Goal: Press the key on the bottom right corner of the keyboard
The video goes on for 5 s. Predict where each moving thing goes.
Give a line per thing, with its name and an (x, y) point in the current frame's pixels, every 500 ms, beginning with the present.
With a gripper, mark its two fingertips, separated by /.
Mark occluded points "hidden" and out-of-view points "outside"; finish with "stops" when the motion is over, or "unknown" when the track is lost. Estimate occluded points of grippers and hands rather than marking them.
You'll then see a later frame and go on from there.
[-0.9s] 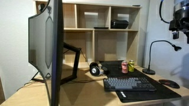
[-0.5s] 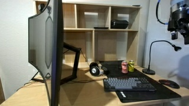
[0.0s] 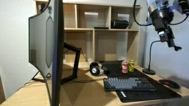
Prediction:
gripper: (171, 47)/(165, 42) (167, 50)/(162, 46) (133, 60)/(124, 59) (134, 68)/(123, 68) (122, 83)/(110, 83) (117, 85)/(104, 85) (112, 86)/(99, 86) (109, 86)/(96, 86) (106, 86)/(94, 85) (106, 88)/(94, 86) (106, 86)/(94, 85)

